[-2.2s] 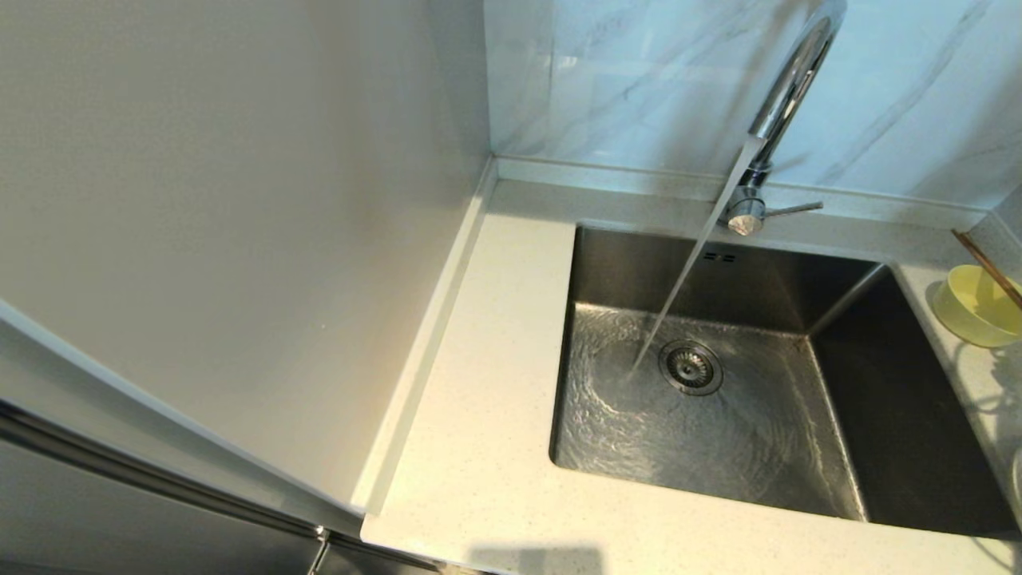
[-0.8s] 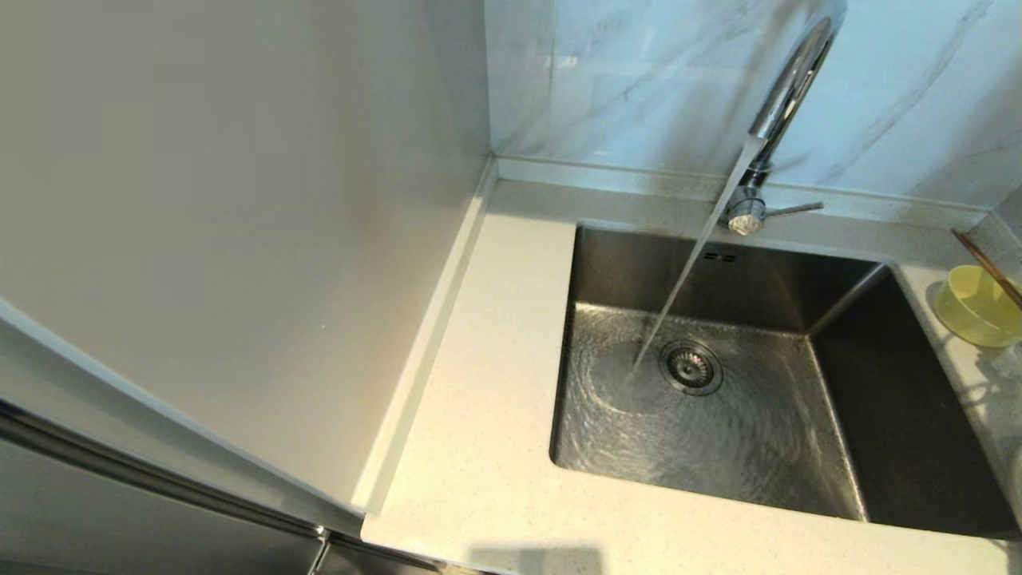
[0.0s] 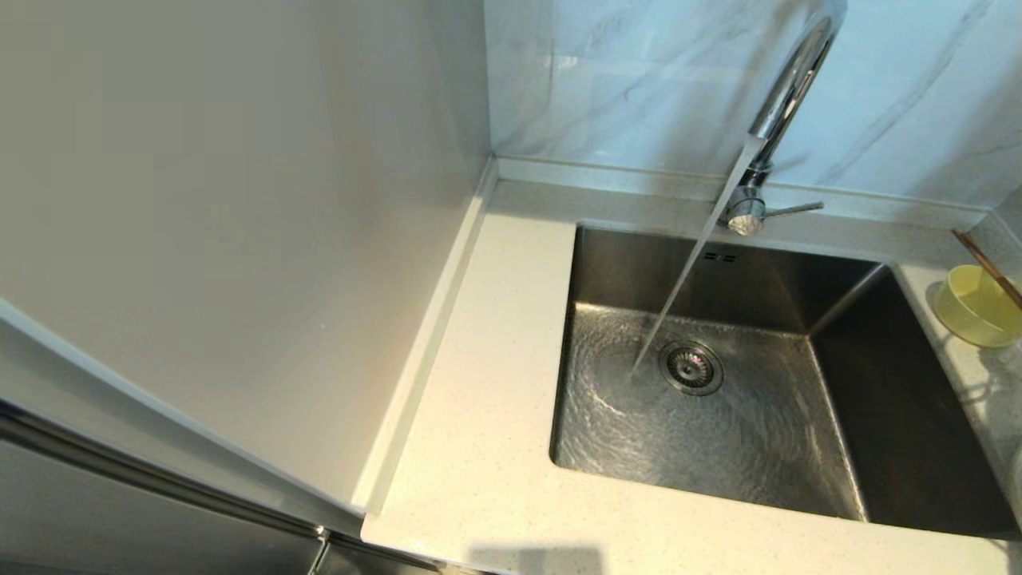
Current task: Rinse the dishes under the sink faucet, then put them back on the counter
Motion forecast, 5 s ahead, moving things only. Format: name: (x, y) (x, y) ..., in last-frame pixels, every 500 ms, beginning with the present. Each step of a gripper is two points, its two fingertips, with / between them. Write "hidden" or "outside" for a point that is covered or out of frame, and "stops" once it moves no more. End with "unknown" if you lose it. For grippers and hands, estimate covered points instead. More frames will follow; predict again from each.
wooden chopsticks: (995, 275) (995, 274) (985, 283) (959, 308) (933, 333) (899, 341) (854, 330) (812, 318) (798, 304) (793, 298) (789, 295)
robot's right gripper: (1006, 366)/outside outside outside outside (1008, 384)/(1017, 382) (931, 426)/(939, 422) (857, 405)/(862, 402) (828, 390)/(834, 386) (815, 374)/(820, 371) (809, 370)/(814, 366) (803, 366)/(808, 362)

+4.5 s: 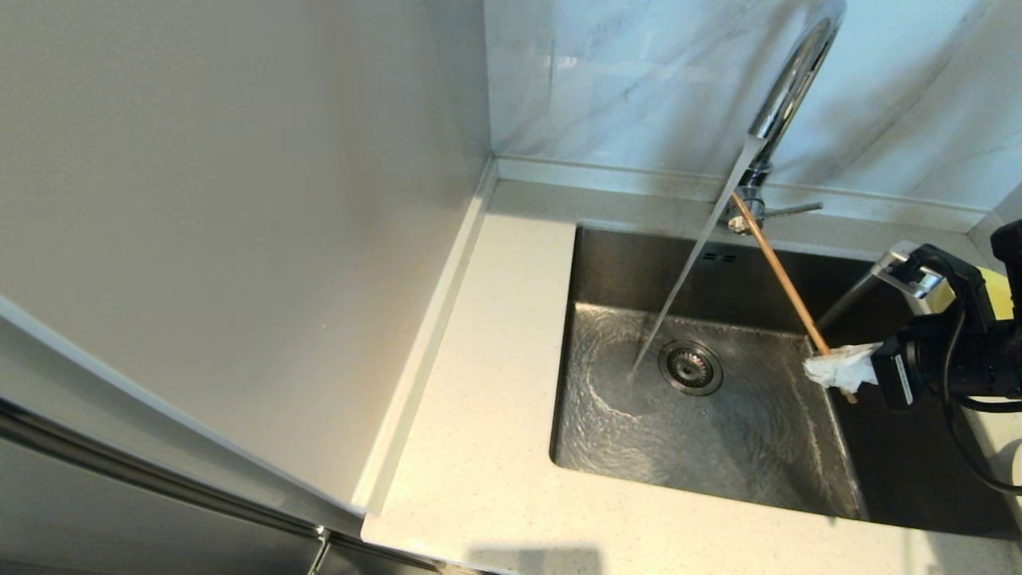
wooden chopsticks: (794, 299) (790, 295) (786, 292) (816, 311) (896, 293) (951, 298) (976, 278) (1012, 185) hidden hidden hidden
robot's right gripper: (809, 370)/(815, 366) (803, 366)/(808, 362) (802, 367)/(808, 363) (831, 390)/(838, 386) (929, 369)/(939, 366) (991, 392)/(1002, 388) outside outside outside outside outside

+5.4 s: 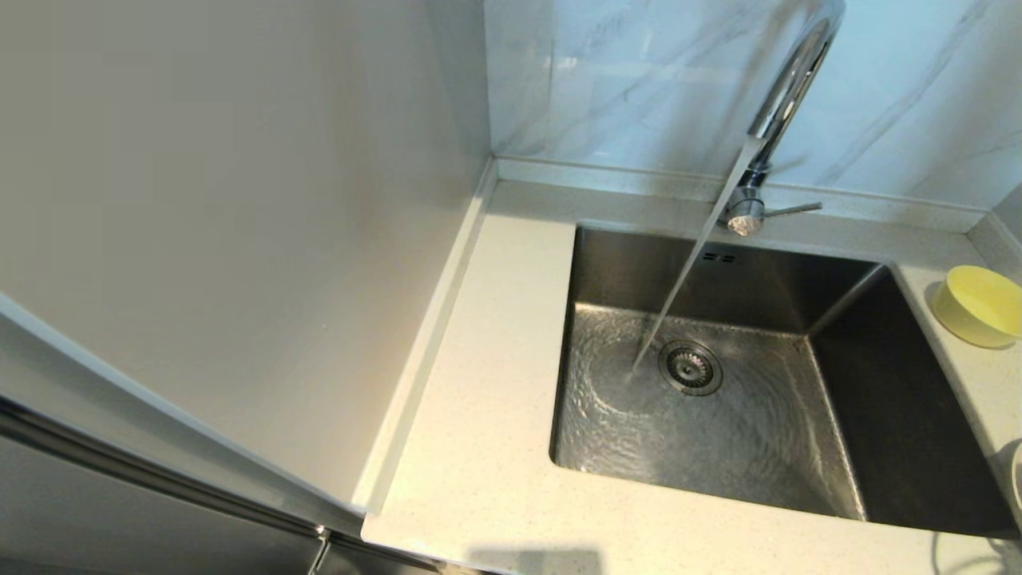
robot's right gripper: outside outside outside outside outside outside outside outside outside (993, 327)/outside (939, 310)/outside

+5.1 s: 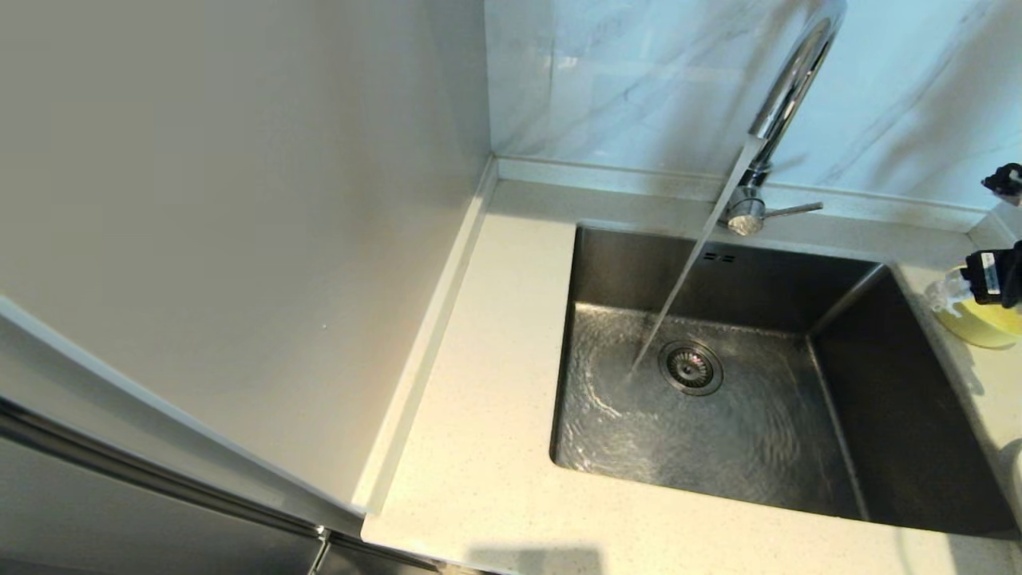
yellow bowl: (982, 305) (982, 305) (982, 305) (983, 306) (992, 315) (924, 297) (856, 279) (793, 262) (758, 249) (739, 249) (724, 255)
robot's right gripper: (934, 305)/(1019, 304) (916, 290)/(1002, 296) (916, 299)/(1002, 307) (928, 308)/(978, 312) (948, 306)/(950, 307) (907, 281)/(909, 281) (833, 283)/(835, 284) (750, 249)/(753, 249) (717, 232)/(719, 233) (702, 233)/(704, 233) (685, 252)/(686, 252)

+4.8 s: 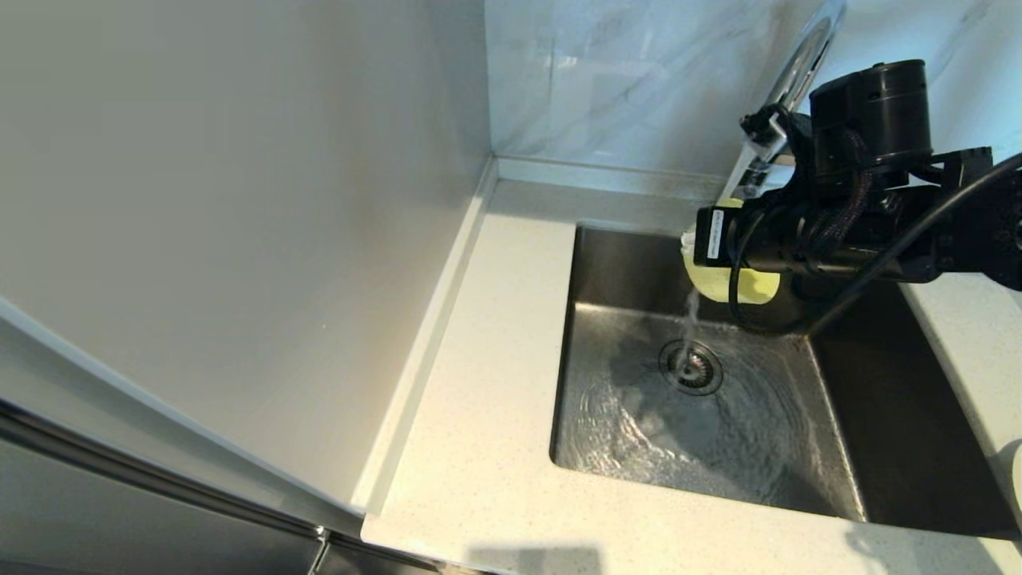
yellow bowl: (731, 252) (713, 258) (708, 266) (771, 295) (800, 280) (900, 213) (924, 218) (929, 232) (949, 201) (953, 222) (980, 278)
robot's right gripper: (692, 245)/(694, 245) (669, 261)/(671, 261) (666, 266)/(667, 265) (727, 290)/(729, 290) (784, 243)/(785, 244) (911, 165)/(911, 167) (1020, 57)/(1018, 59) (925, 201)/(923, 203) outside (970, 166)/(969, 168) (990, 299)/(992, 300)

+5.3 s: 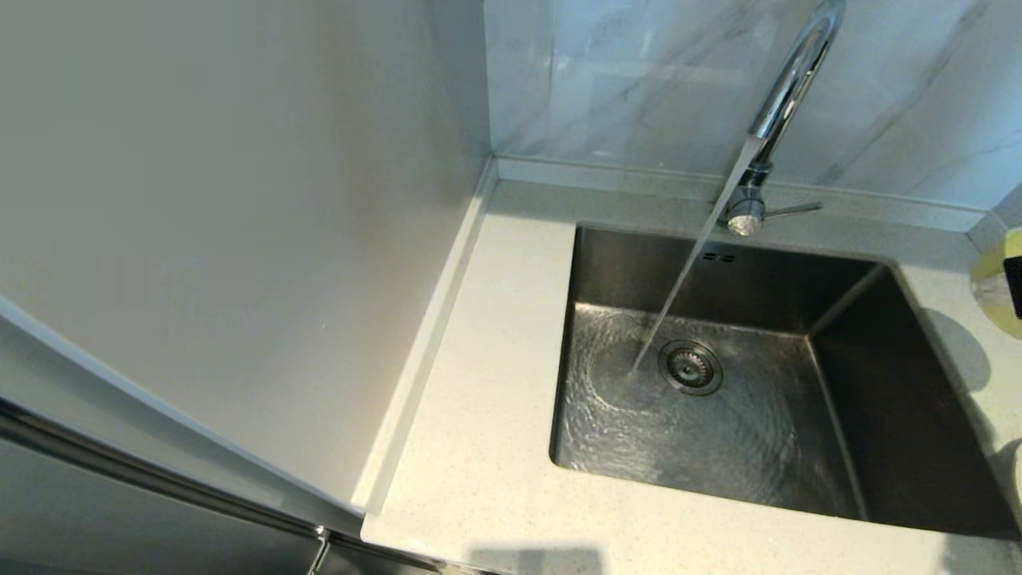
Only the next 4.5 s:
yellow bowl: (1012, 286) (1001, 282) (996, 282) (991, 293) (986, 297) stops
robot's right gripper: (983, 295)/(985, 295) (950, 295)/(952, 295) (957, 293)/(959, 292) (953, 301)/(956, 301) (952, 303)/(954, 302) (931, 304)/(977, 298) (942, 278)/(1019, 270) (972, 282)/outside outside (1006, 375)/(1008, 375)

